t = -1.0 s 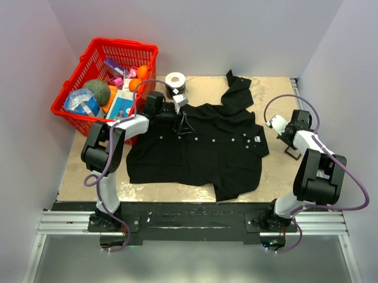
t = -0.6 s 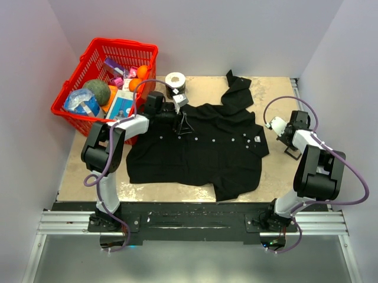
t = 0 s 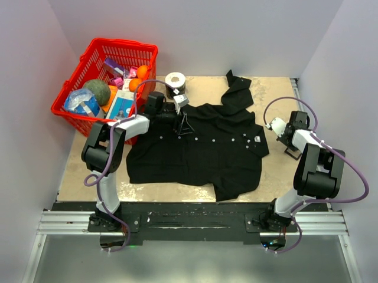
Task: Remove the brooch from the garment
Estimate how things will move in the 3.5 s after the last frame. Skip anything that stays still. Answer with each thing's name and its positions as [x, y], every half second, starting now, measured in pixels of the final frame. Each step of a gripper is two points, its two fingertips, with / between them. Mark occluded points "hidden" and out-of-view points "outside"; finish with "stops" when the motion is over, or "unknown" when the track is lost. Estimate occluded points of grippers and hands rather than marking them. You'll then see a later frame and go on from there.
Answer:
robot's left gripper: [191, 124]/[194, 131] [191, 125]/[194, 132] [192, 126]/[195, 132] [192, 125]/[195, 131] [192, 125]/[195, 132] [192, 125]/[195, 132] [192, 106]/[198, 118] [171, 54]/[184, 66]
robot's right gripper: [297, 147]/[298, 146] [297, 150]/[299, 147] [296, 153]/[299, 151] [296, 147]/[299, 145] [293, 148]/[296, 145] [287, 146]/[291, 142] [232, 90]/[248, 79] [246, 52]/[268, 50]

